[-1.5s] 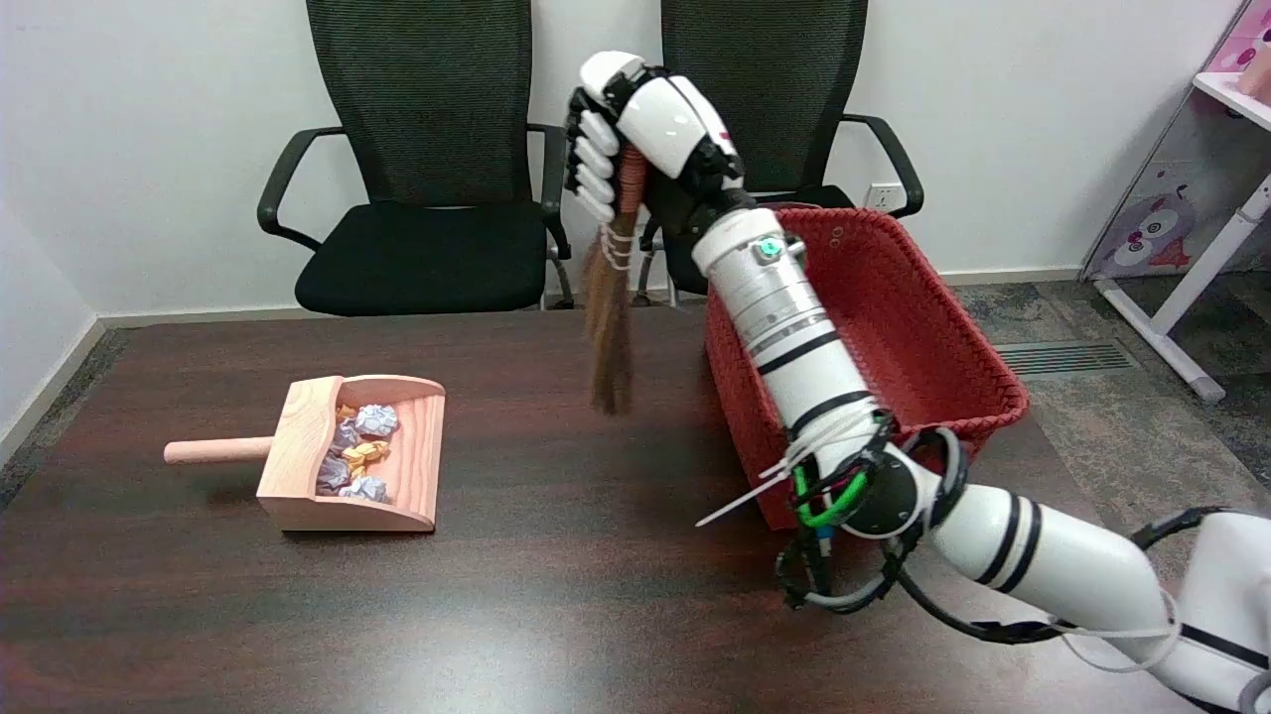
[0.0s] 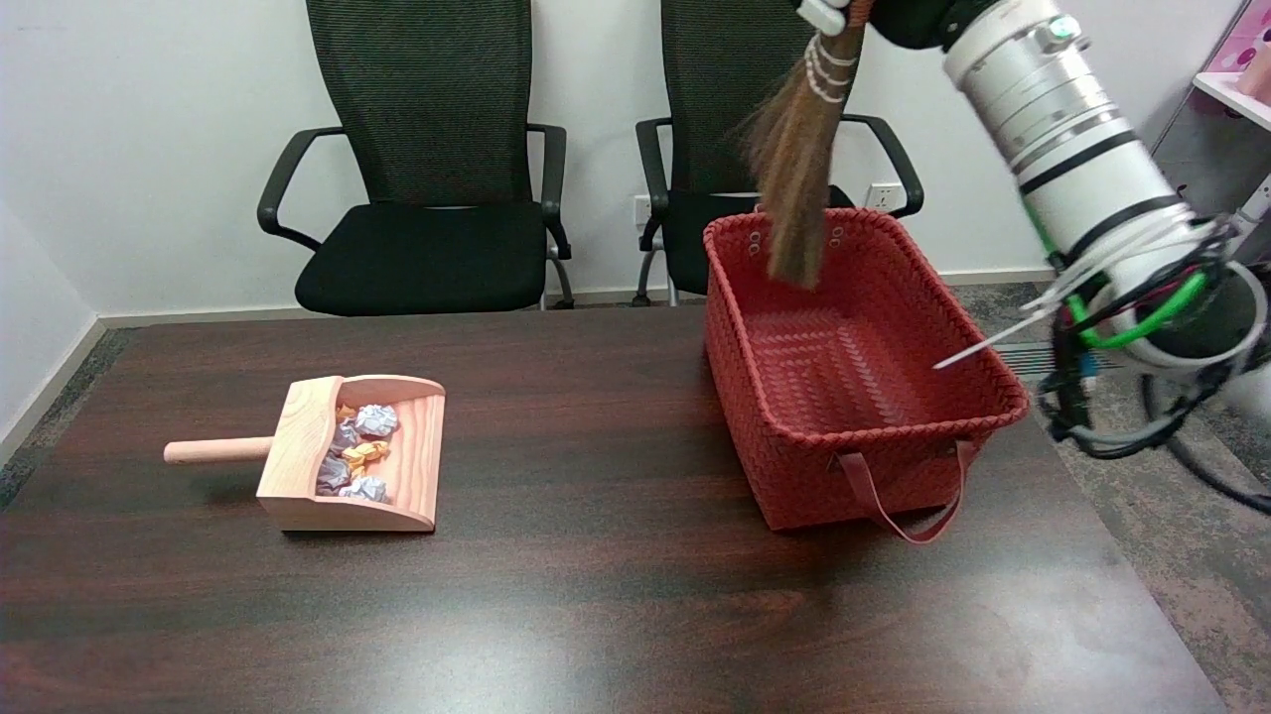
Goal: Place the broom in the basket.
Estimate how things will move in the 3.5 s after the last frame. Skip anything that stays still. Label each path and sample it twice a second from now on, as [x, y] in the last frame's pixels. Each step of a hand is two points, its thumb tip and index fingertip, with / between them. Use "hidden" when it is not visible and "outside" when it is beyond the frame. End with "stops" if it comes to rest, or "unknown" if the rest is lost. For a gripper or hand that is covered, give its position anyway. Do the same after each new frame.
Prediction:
straw hand broom: [810, 131] [841, 182] [833, 250] [810, 314] [791, 348] [780, 361] [777, 366] [775, 372]
five-fingered robot hand: outside outside [837, 68]/[871, 109] [821, 153]/[855, 190] [788, 209]/[824, 243] [743, 226]/[773, 250] [704, 216]/[713, 209] [665, 206]/[653, 169]

